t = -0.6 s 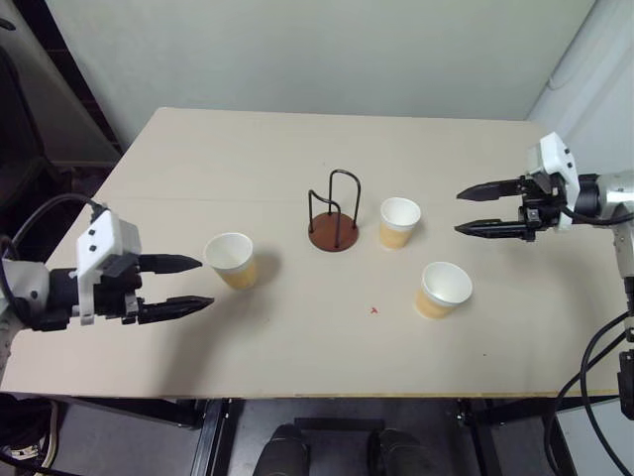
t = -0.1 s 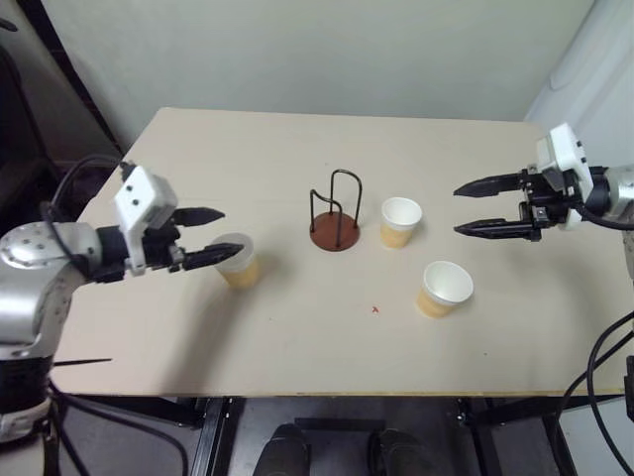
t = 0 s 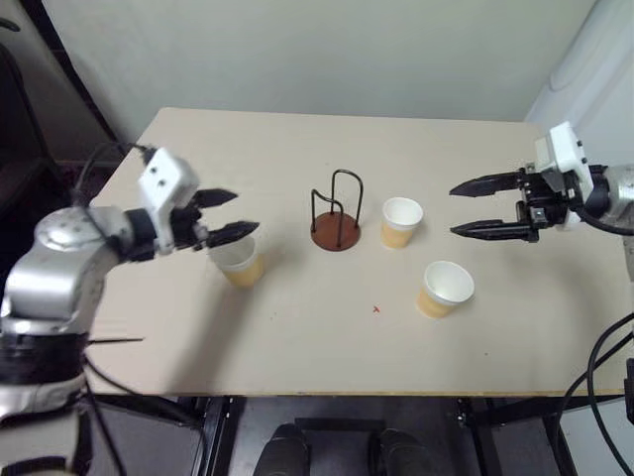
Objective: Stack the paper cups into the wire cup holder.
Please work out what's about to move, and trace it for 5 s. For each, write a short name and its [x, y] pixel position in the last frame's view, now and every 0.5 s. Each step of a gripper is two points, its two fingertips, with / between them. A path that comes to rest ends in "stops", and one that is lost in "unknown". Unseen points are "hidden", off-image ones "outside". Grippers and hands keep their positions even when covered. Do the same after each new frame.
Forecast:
wire cup holder with brown base: [336, 217] [338, 221] [341, 225] [365, 269] [384, 301] [380, 304] [375, 307] [366, 308] [363, 308] [363, 306] [358, 306]
white and tan paper cup: [445, 290] [448, 290] [451, 290] [452, 290] [451, 288] [448, 288] [445, 288] [463, 183] [392, 254] [364, 297] [359, 296]
white and tan paper cup: [401, 222] [403, 222] [405, 222] [407, 223] [406, 223] [401, 222] [397, 221] [383, 220] [381, 220] [381, 220] [376, 218]
white and tan paper cup: [238, 259] [239, 260] [241, 261] [244, 261] [246, 260] [239, 262] [233, 265] [218, 270] [217, 270] [216, 270] [208, 273]
left gripper: [239, 195]/[261, 224] [276, 199]/[287, 217] [313, 203]/[314, 211] [354, 236]/[352, 241] [361, 260]/[361, 272] [312, 260]/[313, 289] [263, 260]/[266, 305] [242, 253]/[248, 296] [241, 260]/[248, 301] [231, 223]/[247, 263] [281, 201]/[300, 231]
right gripper: [449, 192]/[450, 230] [445, 195]/[445, 235] [441, 198]/[440, 239] [432, 233]/[436, 278] [425, 283]/[434, 326] [433, 288]/[434, 320] [442, 293]/[435, 314] [486, 186]/[453, 214] [404, 257]/[388, 282] [371, 225]/[394, 280] [365, 196]/[366, 228]

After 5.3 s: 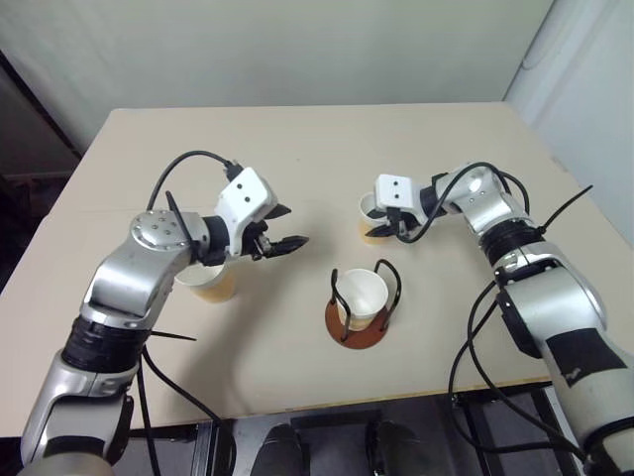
wire cup holder with brown base: [359, 308] [359, 308] [351, 303] [351, 305] [344, 305] [344, 305] [344, 305] [347, 305] stops
white and tan paper cup: [361, 298] [360, 298] [352, 295] [349, 297] [344, 297] [344, 297] [344, 297] [348, 296] [354, 299] stops
white and tan paper cup: [377, 218] [389, 166] [371, 242] [358, 275] [344, 290] [344, 290] [345, 291] [349, 289] [355, 293] stops
white and tan paper cup: [206, 274] [203, 275] [200, 272] [198, 274] [191, 276] [191, 278] [202, 274] [319, 230] [349, 253] [352, 278] [352, 289]
left gripper: [291, 210]/[309, 239] [270, 209]/[283, 246] [263, 243]/[268, 284] [259, 240]/[265, 279] [180, 244]/[188, 282] [191, 272]/[196, 291] [206, 285]/[212, 294] [307, 236]/[319, 257] [336, 259]/[343, 281] [299, 242]/[301, 274] [236, 244]/[240, 282]
right gripper: [367, 214]/[365, 235] [403, 166]/[389, 184] [384, 248]/[377, 266] [364, 261]/[376, 284] [314, 163]/[323, 225] [317, 169]/[324, 229] [331, 179]/[340, 240] [414, 200]/[429, 268] [434, 209]/[443, 276] [435, 224]/[445, 282] [459, 224]/[466, 270]

